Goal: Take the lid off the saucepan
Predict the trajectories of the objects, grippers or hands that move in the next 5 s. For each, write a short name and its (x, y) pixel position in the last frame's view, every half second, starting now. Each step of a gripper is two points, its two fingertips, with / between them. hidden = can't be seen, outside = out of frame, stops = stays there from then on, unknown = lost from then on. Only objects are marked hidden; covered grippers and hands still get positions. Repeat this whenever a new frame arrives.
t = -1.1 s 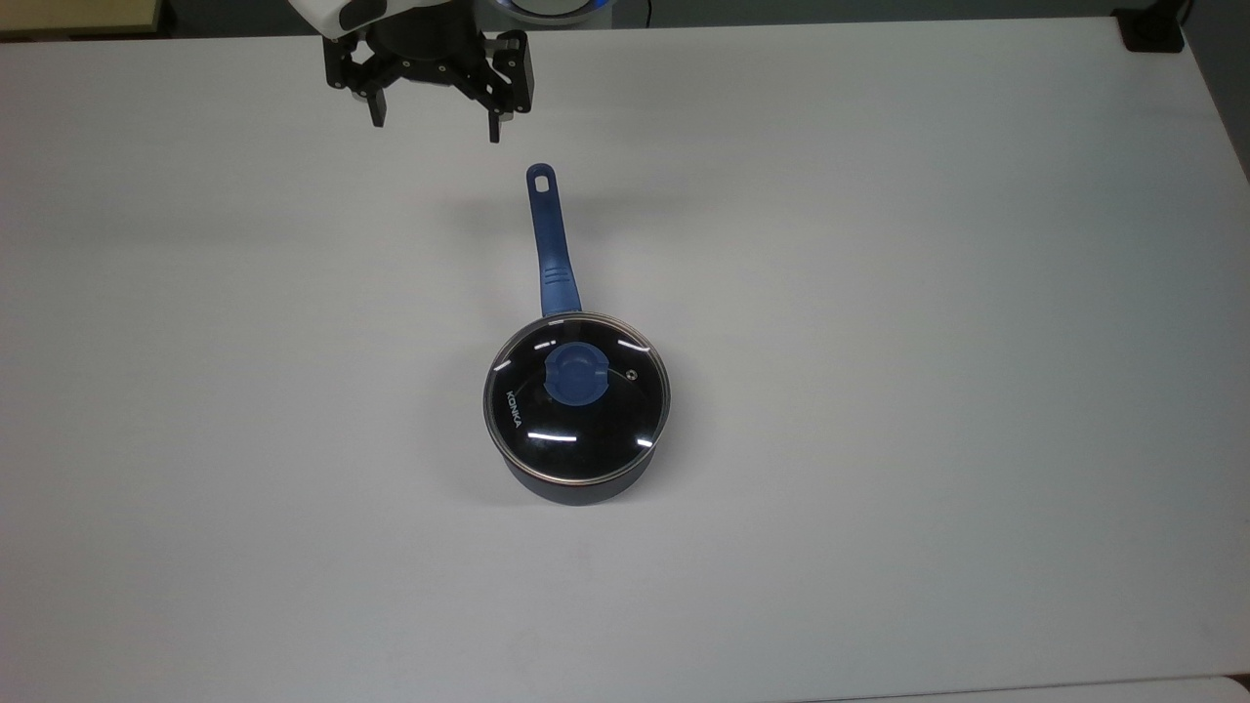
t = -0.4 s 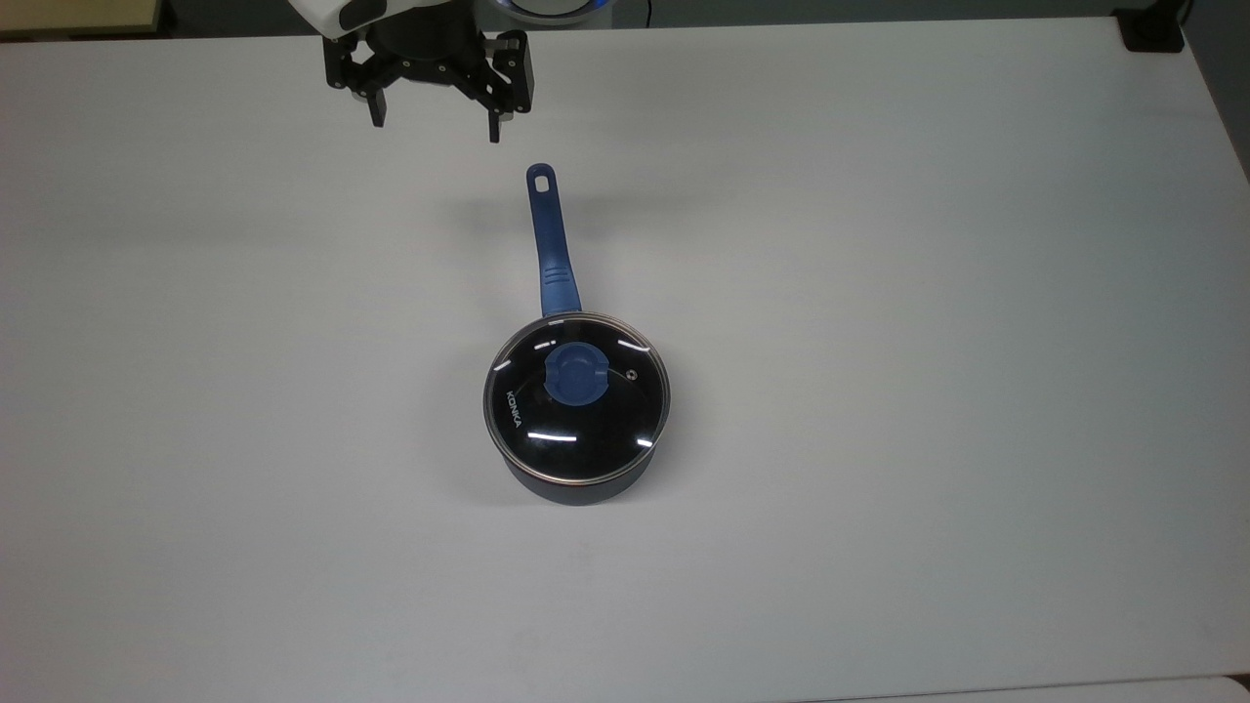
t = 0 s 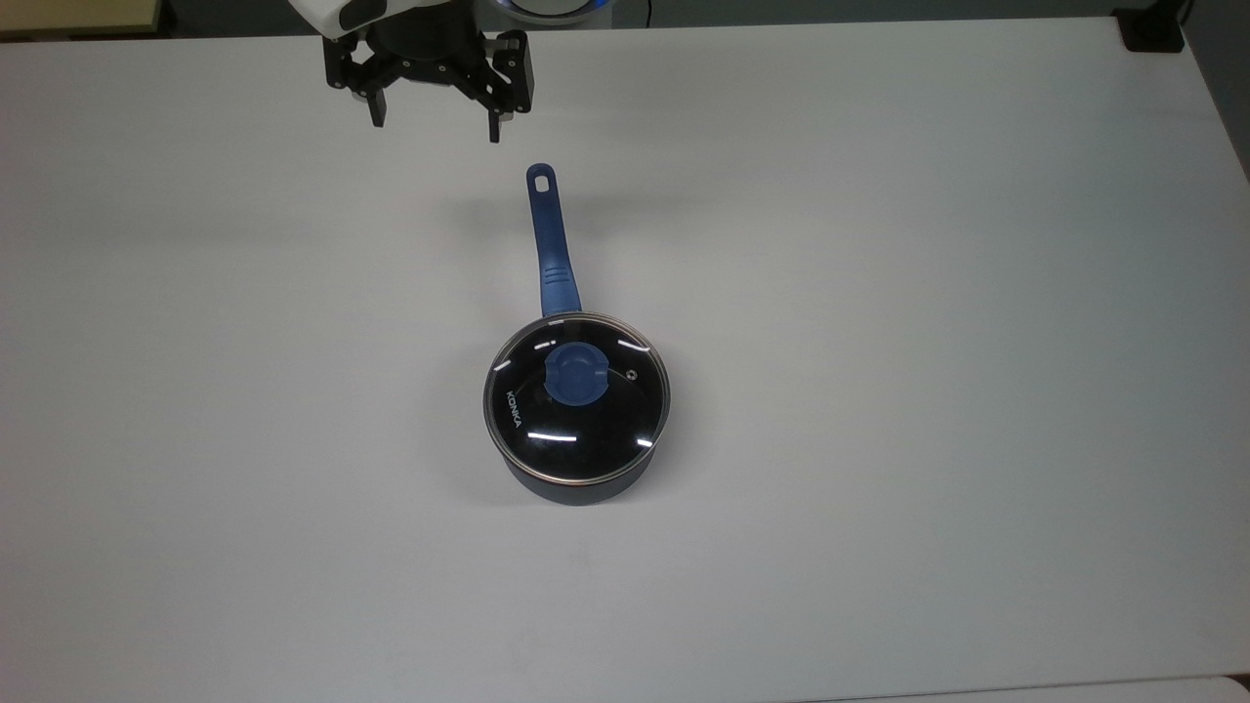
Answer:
glass lid with blue knob: (576, 396) (576, 396) (576, 396) (576, 396) (579, 398) (580, 398) (580, 398) (579, 398) (520, 375) (391, 322) (342, 275)
gripper: (384, 119)/(489, 132) (387, 124)/(493, 133) (435, 220)/(540, 217) (525, 345)/(625, 346) (554, 367)/(652, 368) (535, 370)/(634, 369) (535, 377)/(628, 376) (551, 385)/(612, 383) (537, 380)/(601, 379) (366, 332)/(429, 332) (317, 261)/(375, 260)

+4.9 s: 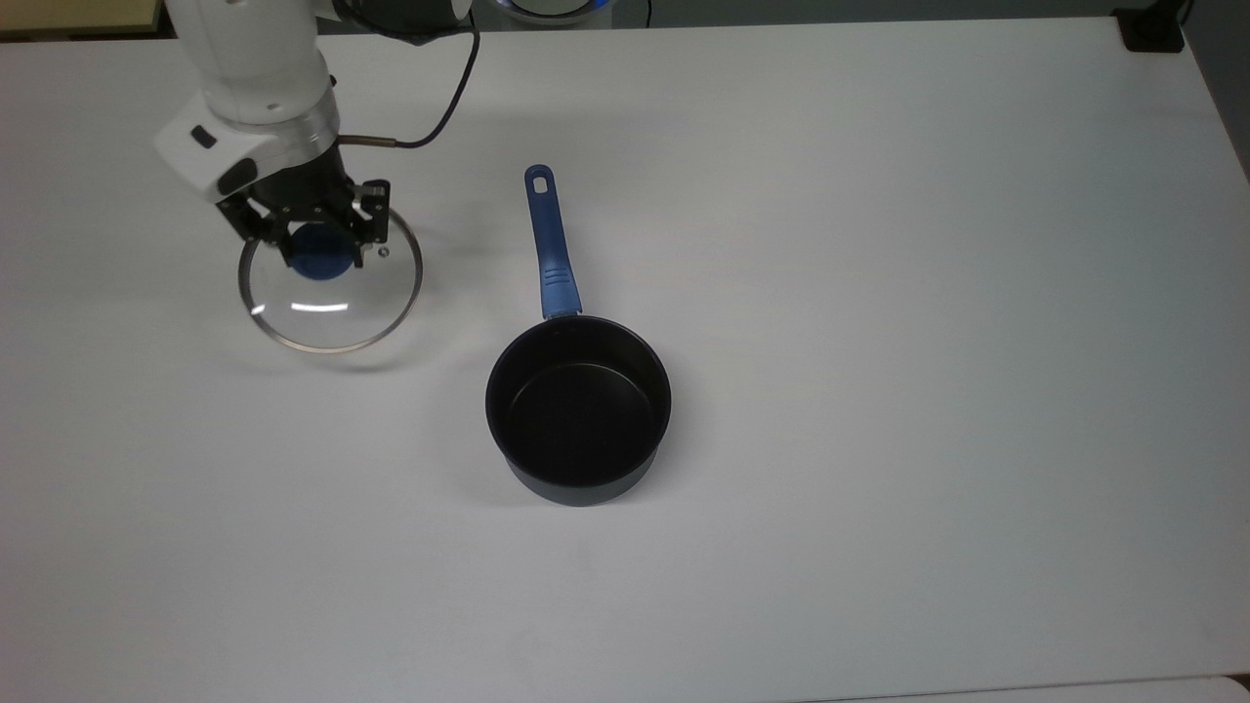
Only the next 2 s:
glass lid with blue knob: (330, 273) (374, 279) stops
gripper: (299, 261)/(359, 261) (348, 266)/(403, 264) (336, 264)/(414, 262) (294, 222)/(386, 223) (317, 151)/(421, 165)

